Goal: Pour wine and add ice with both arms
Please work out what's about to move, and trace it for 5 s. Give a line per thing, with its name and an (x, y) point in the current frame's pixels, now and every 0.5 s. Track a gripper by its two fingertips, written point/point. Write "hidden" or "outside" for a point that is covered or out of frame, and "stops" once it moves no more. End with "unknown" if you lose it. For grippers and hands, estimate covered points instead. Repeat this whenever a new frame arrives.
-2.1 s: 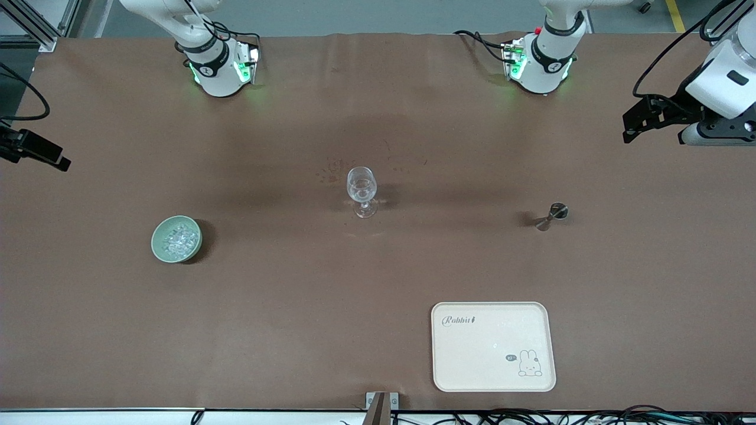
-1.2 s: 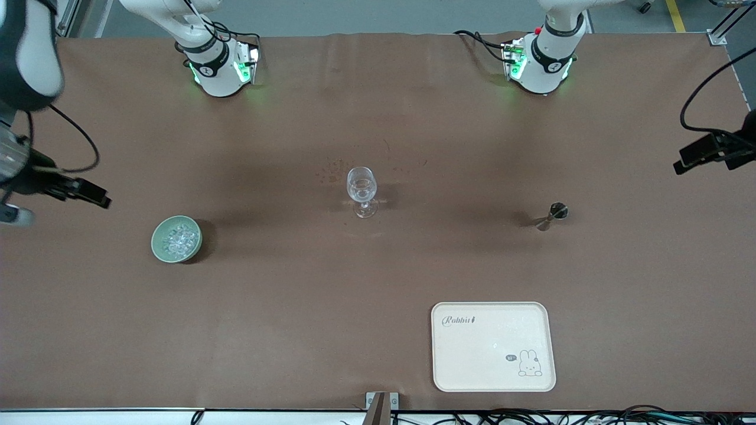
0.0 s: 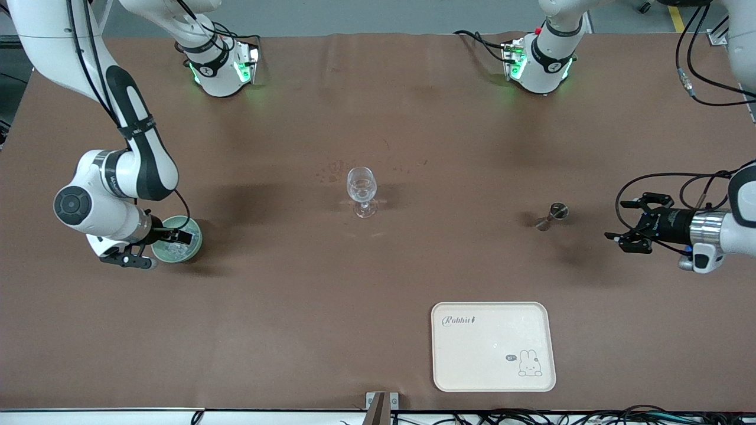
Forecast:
metal jigger: (552, 217) (552, 217) (552, 217) (552, 217) (552, 217) (552, 217) (551, 215) (547, 213) (534, 210) (520, 207) (473, 197)
clear ice cube: (180, 243) (180, 243) (180, 243) (180, 243) (180, 243) (180, 243) (151, 240) (116, 229) (83, 200) (49, 171) (51, 171)
robot's left gripper: (606, 234)/(620, 205) (579, 236)/(588, 207) (561, 232)/(569, 205) (550, 230)/(559, 205) (545, 228)/(553, 205) (543, 225)/(550, 206) (542, 218)/(546, 207) (540, 214)/(543, 208) (535, 212)/(537, 207) (510, 210)/(513, 204) (456, 203)/(459, 195)
robot's right gripper: (157, 236)/(186, 241) (162, 236)/(186, 240) (165, 239)/(182, 242) (166, 237)/(184, 240) (170, 237)/(181, 239) (172, 238)/(179, 239) (160, 239)/(168, 240) (104, 222)/(113, 224) (63, 179)/(74, 180) (48, 165)/(60, 166) (51, 166)/(63, 167)

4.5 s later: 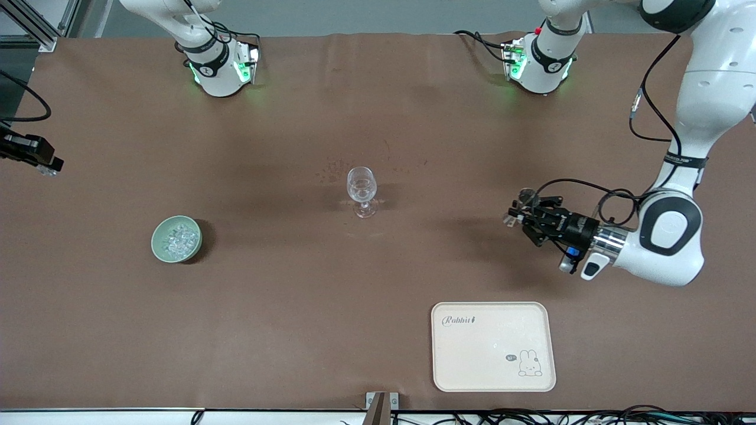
metal jigger: (520, 207) (472, 197) (426, 188) (405, 182) (384, 176) (374, 174) (371, 174) stops
robot's left gripper: (509, 210)/(513, 204) (455, 203)/(458, 195) (417, 195)/(420, 187) (386, 187)/(389, 179) (380, 181)/(382, 174) (377, 184)/(380, 177) (374, 183)/(376, 175) (375, 186)/(377, 178) (377, 188)/(379, 181) stops

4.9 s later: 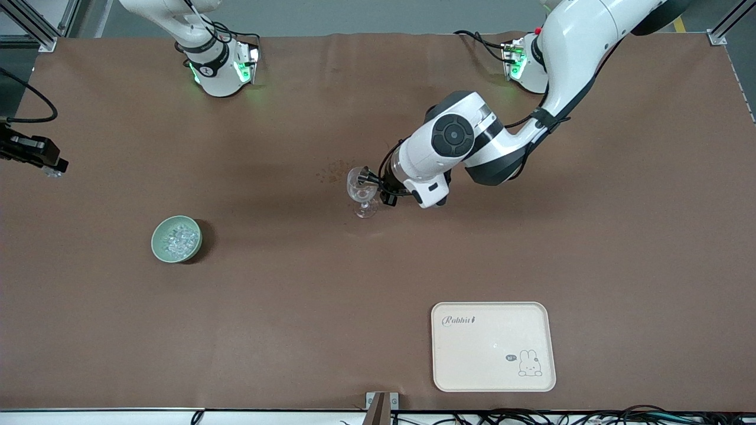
metal jigger: (370, 179) (370, 180) (371, 182) (370, 176) (406, 193) (486, 231) (550, 274) (562, 303) (552, 314) (542, 317) (532, 321)
clear ice cube: (53, 171) (53, 171) (53, 171) (53, 171) (68, 172) (155, 173) (274, 178) (347, 179) (364, 178) stops
robot's left gripper: (380, 190)/(382, 182) (381, 191)/(382, 183) (381, 192)/(383, 185) (378, 185)/(381, 177) (402, 200)/(404, 192) (492, 242)/(493, 233) (544, 284)/(542, 275) (561, 312)/(557, 303) (532, 329)/(528, 321) (526, 332)/(522, 324) (527, 336)/(519, 318)
robot's right gripper: (53, 166)/(65, 168) (53, 166)/(65, 168) (53, 166)/(65, 167) (54, 166)/(66, 167) (61, 166)/(73, 167) (144, 164)/(155, 166) (279, 177)/(289, 180) (335, 172)/(344, 176) (350, 175)/(358, 178) (355, 169)/(364, 172) (357, 168)/(366, 171)

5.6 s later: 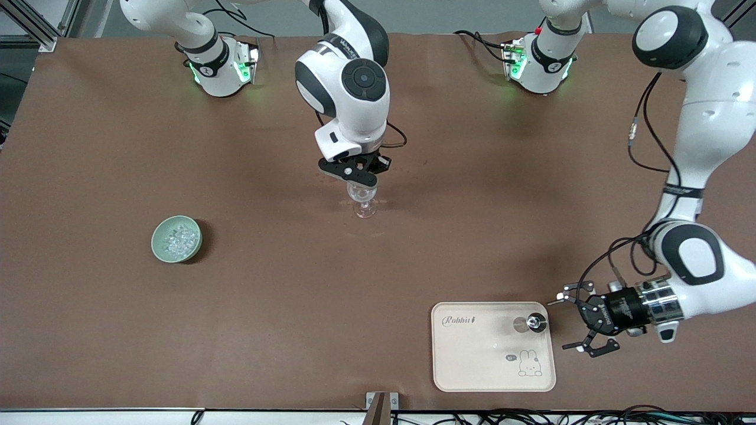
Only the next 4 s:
robot's left gripper: (564, 348)/(548, 308) (599, 325)/(590, 284) (604, 290)/(612, 252) (624, 241)/(651, 213) (628, 205)/(669, 187) (640, 149)/(694, 142) (631, 120)/(682, 114) (625, 130)/(675, 126) (627, 137)/(678, 140)
robot's right gripper: (356, 170)/(365, 173) (355, 171)/(364, 174) (354, 170)/(365, 174) (348, 168)/(371, 176) (308, 177)/(343, 193) (177, 184)/(217, 202) (51, 174)/(97, 190) (4, 152)/(53, 164) (19, 154)/(68, 164)

